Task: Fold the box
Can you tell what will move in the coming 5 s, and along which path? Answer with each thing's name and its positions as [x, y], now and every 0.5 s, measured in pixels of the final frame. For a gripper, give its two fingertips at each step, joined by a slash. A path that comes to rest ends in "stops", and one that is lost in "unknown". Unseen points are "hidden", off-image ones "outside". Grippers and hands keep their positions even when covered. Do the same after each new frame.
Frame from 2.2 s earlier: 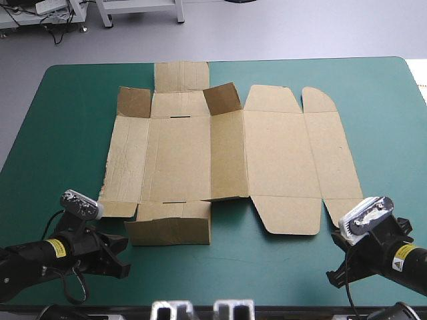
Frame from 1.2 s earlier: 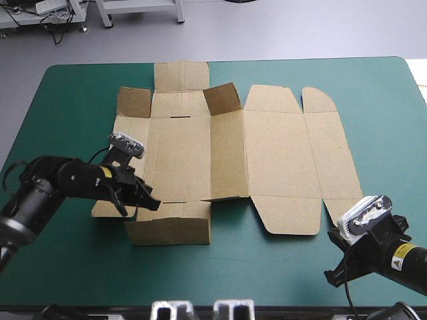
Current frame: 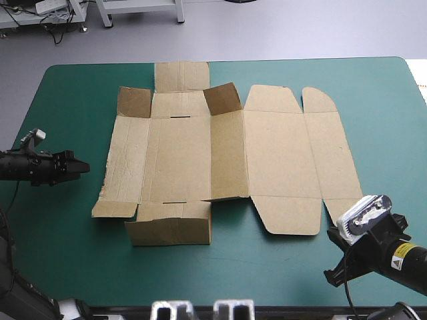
brown cardboard box: [226, 156] [227, 156] [234, 156] [244, 161] [253, 169] [224, 170] [233, 190] [217, 197] [216, 198] [215, 199] [212, 199]
left gripper: [89, 166]/[88, 171] [125, 170]/[122, 176] [143, 172]/[140, 176] [151, 155]/[147, 159] [155, 125]/[151, 129] [158, 94]/[155, 96] [176, 112]/[175, 108] [172, 128]/[171, 123] [174, 130]/[174, 125] stops
right gripper: [327, 231]/[330, 228] [326, 232]/[329, 229] [324, 233]/[327, 230] [324, 231]/[327, 228] [324, 228]/[328, 224] [335, 196]/[338, 193] [322, 144]/[326, 140] [305, 85]/[308, 81] [301, 85]/[303, 82] [295, 88]/[297, 84] [288, 103]/[290, 100]

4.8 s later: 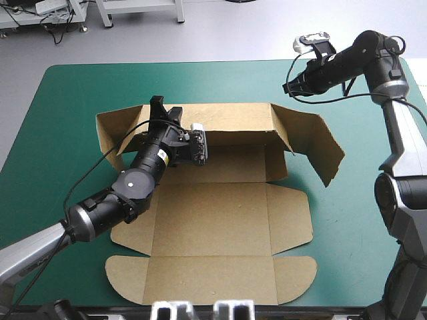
brown cardboard box: [215, 199] [209, 201] [207, 203] [204, 207] [200, 212] [200, 213] [200, 213] [202, 212] [203, 213] [203, 214] [221, 210]
left gripper: [175, 132]/[175, 127] [175, 132]/[175, 127] [176, 135]/[176, 130] [178, 141]/[178, 135] [180, 146]/[181, 141] [181, 146]/[182, 140] [185, 142]/[186, 137] [191, 139]/[192, 134] [195, 139]/[196, 134] [196, 140]/[197, 134] [205, 140]/[205, 128]
right gripper: [290, 91]/[292, 88] [285, 120]/[287, 116] [274, 151]/[275, 147] [279, 159]/[280, 155] [276, 169]/[277, 165] [270, 185]/[271, 181] [262, 182]/[263, 179] [256, 174]/[257, 171] [255, 163]/[258, 159] [258, 155]/[265, 149] [264, 139]/[273, 134]

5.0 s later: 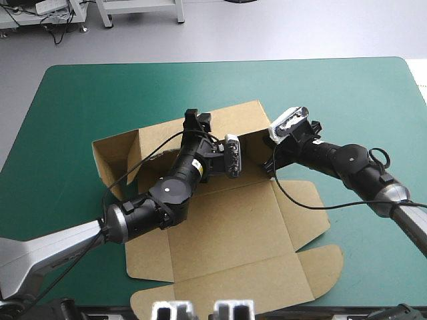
brown cardboard box: [220, 211] [242, 204] [256, 204] [264, 207] [272, 203] [266, 199] [265, 199] [266, 201] [274, 171] [269, 136] [270, 131]
left gripper: [206, 139]/[206, 128] [192, 148]/[180, 128] [165, 144]/[145, 126] [128, 133]/[106, 123] [116, 132]/[94, 124] [95, 135]/[73, 128] [90, 138]/[69, 131] [89, 140]/[67, 134] [79, 134]/[62, 130] [118, 127]/[113, 130] [157, 122]/[156, 126]
right gripper: [263, 139]/[272, 135] [282, 129]/[289, 125] [295, 128]/[301, 125] [304, 133]/[310, 130] [292, 113]/[297, 111] [286, 104]/[294, 97] [283, 113]/[290, 108] [280, 125]/[287, 122] [304, 92]/[311, 88] [316, 61]/[323, 58] [316, 56]/[323, 53]

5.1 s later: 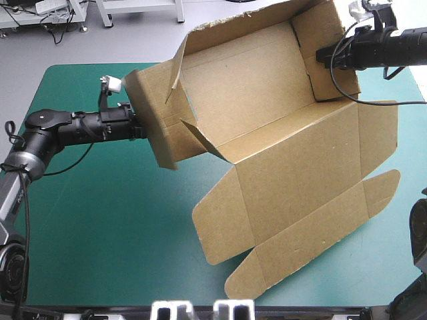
brown cardboard box: [270, 131] [291, 159] [279, 153] [257, 155] [226, 170] [231, 181] [235, 182] [238, 183] [242, 187] [241, 190] [241, 192]
left gripper: [163, 121]/[163, 125] [192, 118]/[192, 123] [193, 116]/[193, 121] [181, 114]/[177, 119] [155, 123]/[145, 127] [161, 133]/[149, 138] [171, 128]/[160, 130] [180, 124]/[169, 124] [183, 130]/[175, 131] [183, 131]/[175, 131] [191, 127]/[173, 126]
right gripper: [316, 56]/[323, 53] [304, 75]/[310, 72] [293, 75]/[300, 72] [273, 79]/[279, 76] [239, 93]/[246, 91] [244, 104]/[251, 101] [263, 112]/[269, 110] [278, 119]/[285, 118] [279, 126]/[286, 124] [279, 130]/[286, 128] [273, 132]/[293, 126]

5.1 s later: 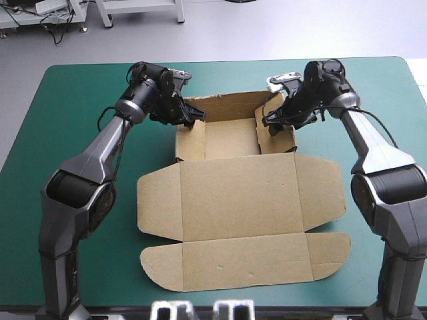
brown cardboard box: [241, 192] [241, 192] [241, 192] [242, 193] [296, 175] [361, 154] [371, 151] stops
left gripper: [192, 126]/[173, 125] [182, 100]/[166, 106] [101, 203]/[82, 201] [82, 225]/[56, 220] [81, 225]/[54, 219] [81, 223]/[55, 218] [83, 219]/[57, 214] [85, 215]/[60, 209] [89, 212]/[66, 207] [101, 216]/[79, 211] [109, 219]/[89, 214]
right gripper: [272, 133]/[294, 126] [273, 111]/[294, 102] [273, 128]/[295, 121] [275, 132]/[285, 129] outside outside outside outside [406, 80]/[415, 77] [355, 156]/[366, 149] [318, 211]/[330, 201]

